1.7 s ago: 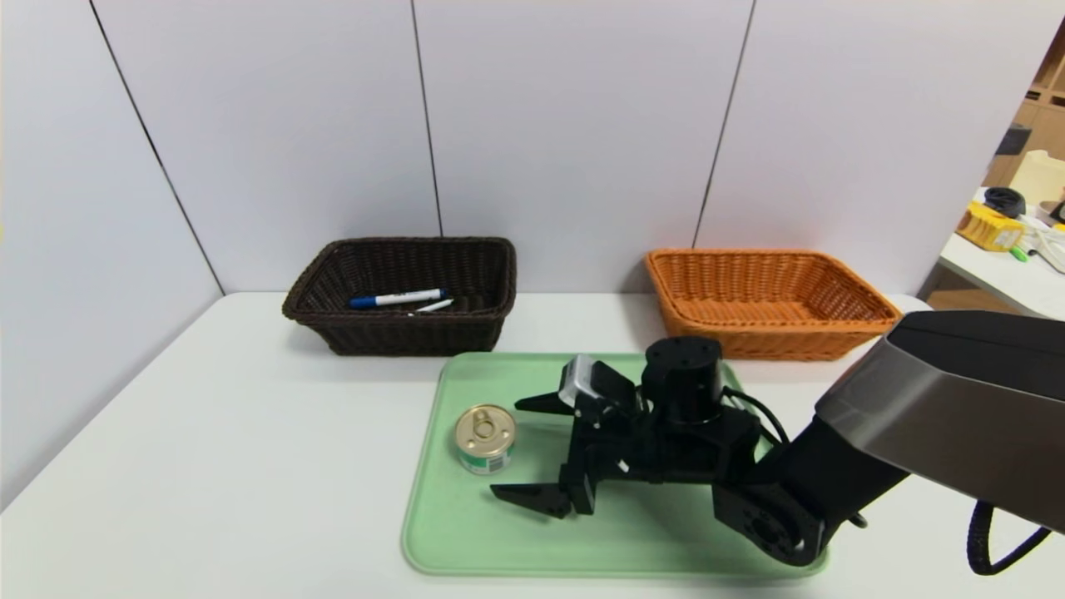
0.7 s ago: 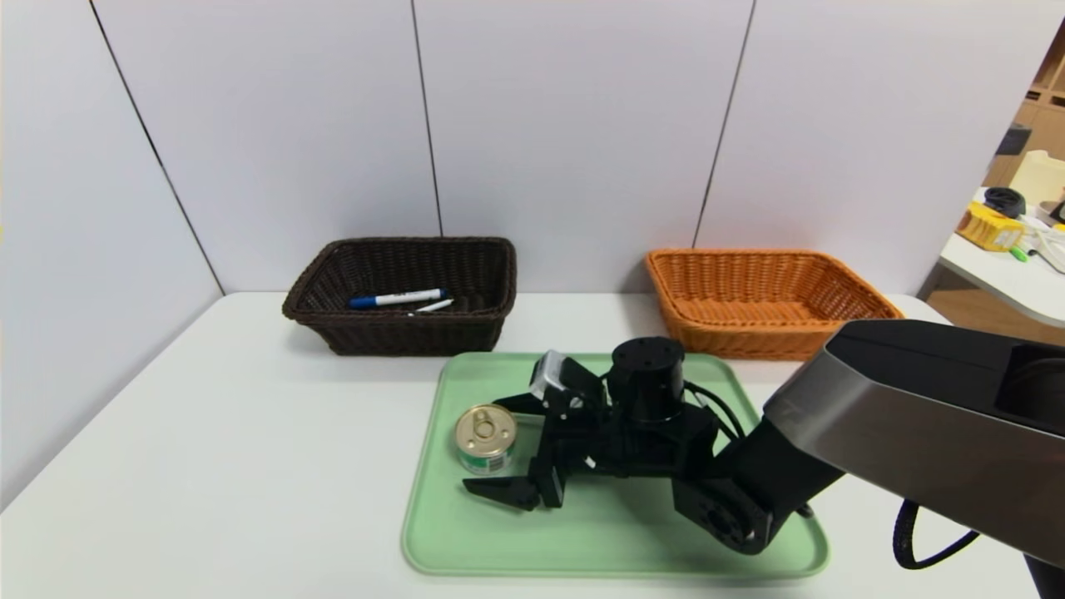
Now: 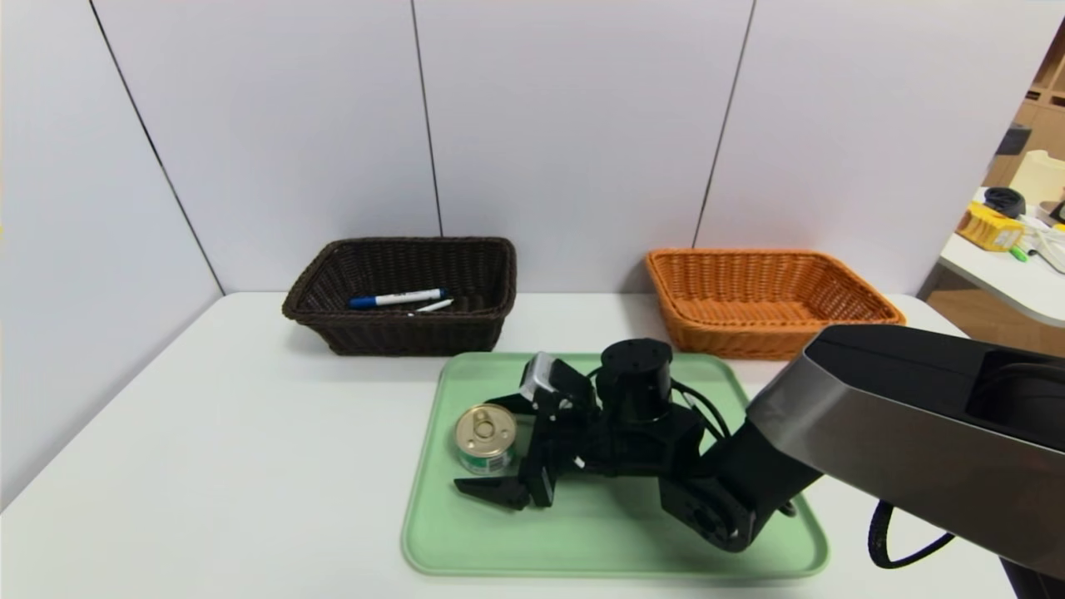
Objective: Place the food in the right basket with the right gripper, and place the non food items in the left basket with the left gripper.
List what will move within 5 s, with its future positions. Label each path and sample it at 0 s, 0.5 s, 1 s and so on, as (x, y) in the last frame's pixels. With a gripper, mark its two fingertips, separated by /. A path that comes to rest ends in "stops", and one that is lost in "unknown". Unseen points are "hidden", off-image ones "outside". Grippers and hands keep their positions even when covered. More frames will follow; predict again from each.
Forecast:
small green can: (484, 439) (485, 438) (493, 423) (512, 388) (590, 341) (683, 291) (763, 250) (756, 263) (749, 276) (743, 286) (740, 284)
robot's right gripper: (457, 482)/(487, 407) (457, 473)/(482, 411) (460, 459)/(478, 417) (476, 421)/(494, 381) (583, 323)/(602, 296) (694, 257)/(715, 242) (739, 253)/(762, 243) (740, 257)/(762, 249) (734, 278)/(755, 269) (724, 293)/(743, 283) (716, 293)/(735, 283)

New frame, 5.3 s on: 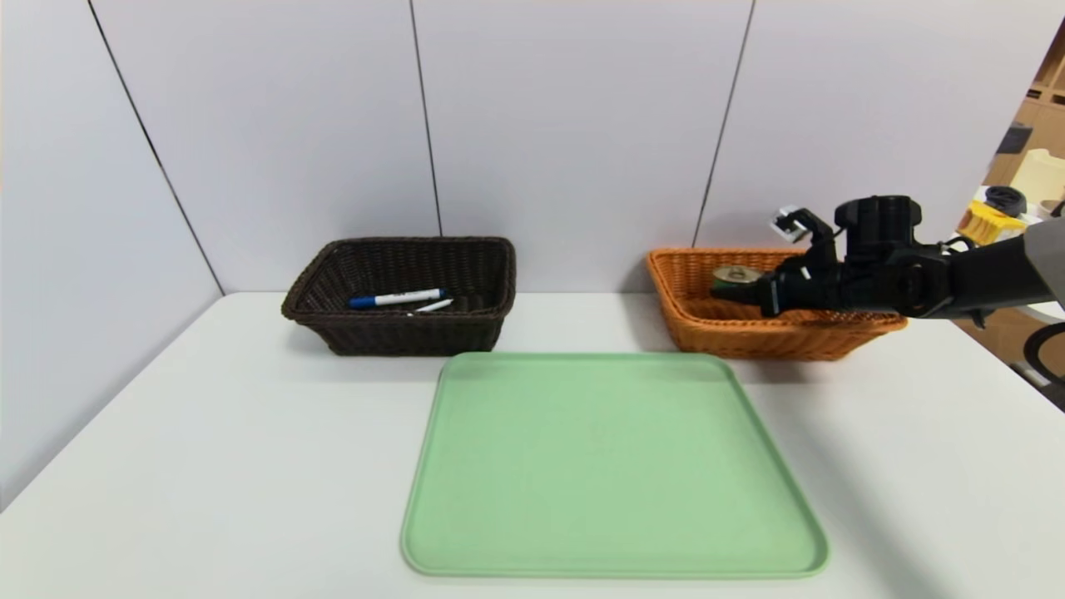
small green can: (737, 283) (734, 279) (704, 291) (709, 293) stops
robot's right gripper: (715, 291)/(734, 281) (715, 285)/(734, 275) (710, 287)/(736, 272) (711, 277)/(742, 259) (762, 251)/(798, 229) (899, 290)/(945, 254) outside outside outside outside outside

